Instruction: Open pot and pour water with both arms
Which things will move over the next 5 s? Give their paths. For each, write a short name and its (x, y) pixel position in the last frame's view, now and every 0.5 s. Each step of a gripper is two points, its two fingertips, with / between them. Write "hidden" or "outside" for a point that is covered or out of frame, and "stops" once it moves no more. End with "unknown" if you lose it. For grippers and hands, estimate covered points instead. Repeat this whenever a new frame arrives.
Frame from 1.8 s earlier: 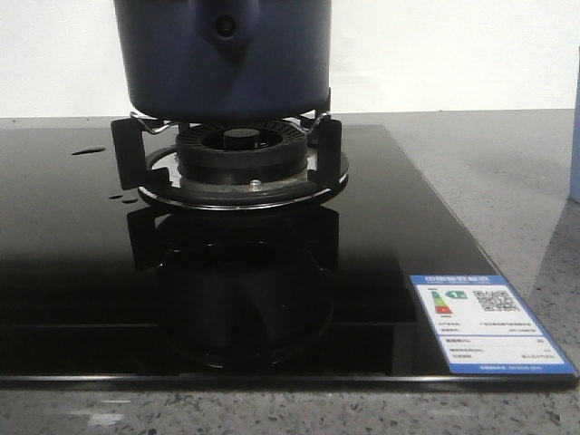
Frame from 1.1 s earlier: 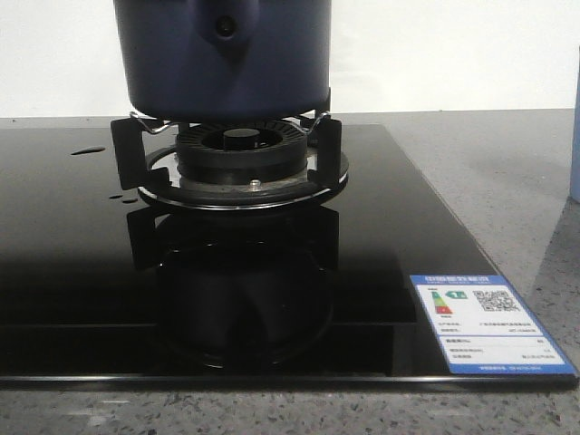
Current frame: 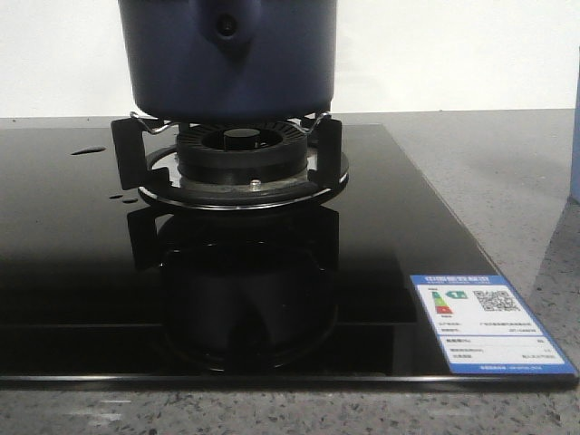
light blue ribbed cup: (576, 136) (576, 136) (576, 136) (576, 136) (576, 136) (576, 136) (576, 136) (576, 136) (576, 136) (576, 136) (569, 127)
right gripper: outside outside outside outside outside outside outside outside outside (575, 121)/(578, 114) (561, 126)/(576, 114)

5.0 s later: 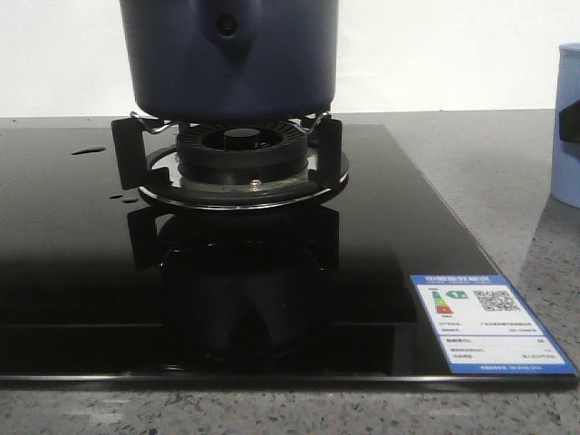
light blue ribbed cup: (569, 127) (552, 74) hidden hidden hidden hidden hidden hidden hidden hidden hidden
right gripper: (561, 126)/(576, 114) (529, 63)/(557, 55) outside outside outside outside outside outside outside outside outside

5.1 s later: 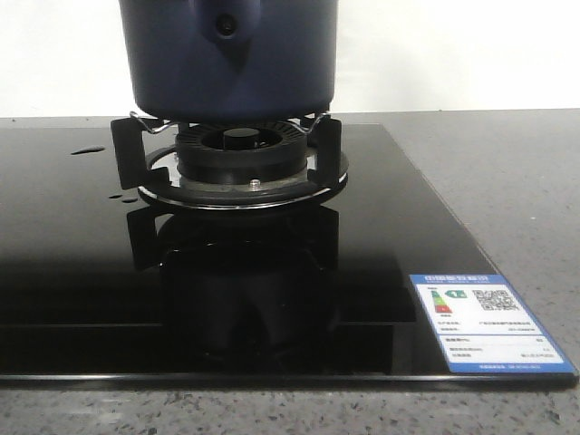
right gripper: outside outside outside outside outside outside outside outside outside (523, 117)/(559, 104) (540, 37)/(571, 37)

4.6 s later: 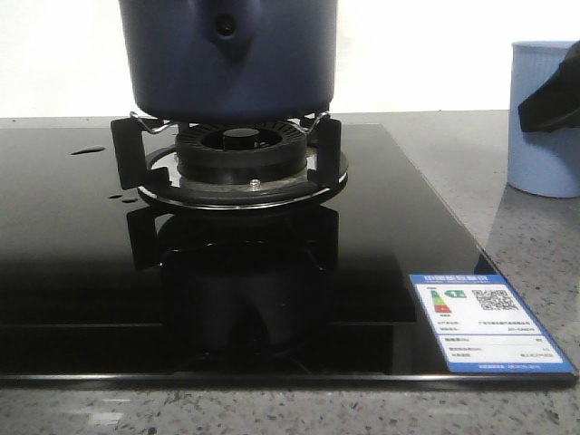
right gripper: (521, 119)/(557, 105) (545, 16)/(575, 20) outside outside outside outside outside outside outside outside outside

